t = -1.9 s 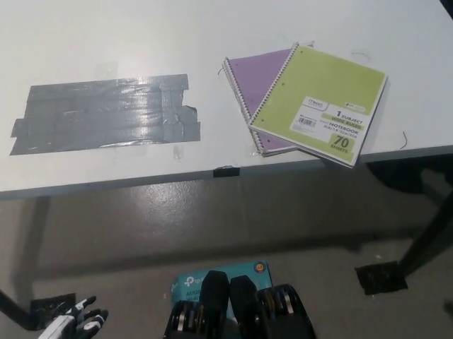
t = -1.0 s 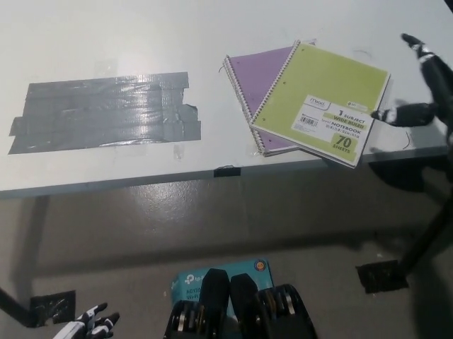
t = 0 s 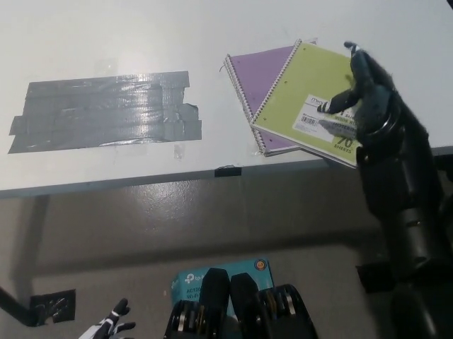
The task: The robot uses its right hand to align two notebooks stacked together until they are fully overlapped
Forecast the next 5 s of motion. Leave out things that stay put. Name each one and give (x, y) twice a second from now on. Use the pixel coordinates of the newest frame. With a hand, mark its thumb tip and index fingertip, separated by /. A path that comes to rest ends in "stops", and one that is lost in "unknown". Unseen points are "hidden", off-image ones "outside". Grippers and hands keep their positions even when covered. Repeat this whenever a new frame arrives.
green spiral notebook: (324, 99) (324, 99) (323, 95) (321, 100) (320, 102) (319, 106) (308, 107) (299, 105) (295, 101) (292, 96) (292, 95)
left robot hand: (125, 300)/(130, 309) (130, 297)/(137, 307) (135, 294)/(143, 303) (139, 291)/(147, 299) (140, 290)/(149, 298) (140, 289)/(148, 297) (139, 287)/(148, 295) (140, 285)/(149, 292) (142, 284)/(150, 291) (143, 285)/(152, 292) (146, 285)/(154, 292)
right robot hand: (318, 109)/(345, 44) (302, 131)/(326, 70) (297, 126)/(317, 88) (297, 131)/(303, 107) (302, 137)/(303, 113) (317, 145)/(307, 122) (323, 153)/(304, 127) (324, 152)/(300, 124) (321, 148)/(297, 120) (314, 143)/(293, 115) (312, 141)/(292, 114)

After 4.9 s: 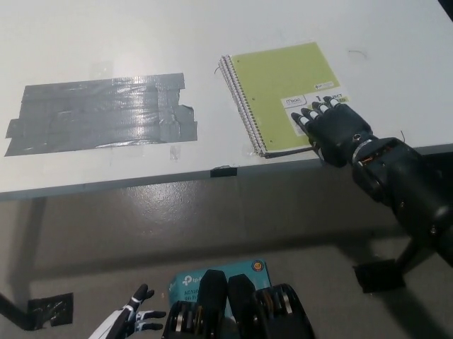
green spiral notebook: (292, 95) (292, 95) (292, 93) (293, 93) (294, 92) (294, 92) (302, 93) (302, 93) (285, 95) (299, 95) (296, 94)
left robot hand: (145, 285)/(154, 292) (147, 285)/(155, 292) (150, 286)/(158, 293) (151, 288)/(159, 295) (148, 294)/(154, 301) (147, 309)/(153, 318) (143, 320)/(149, 329) (143, 321)/(149, 330) (141, 321)/(147, 331) (132, 329)/(138, 338) (127, 304)/(133, 311)
right robot hand: (312, 141)/(292, 114) (311, 141)/(292, 114) (311, 139)/(292, 112) (310, 138)/(292, 111) (315, 135)/(289, 99) (311, 125)/(275, 68) outside outside outside outside outside

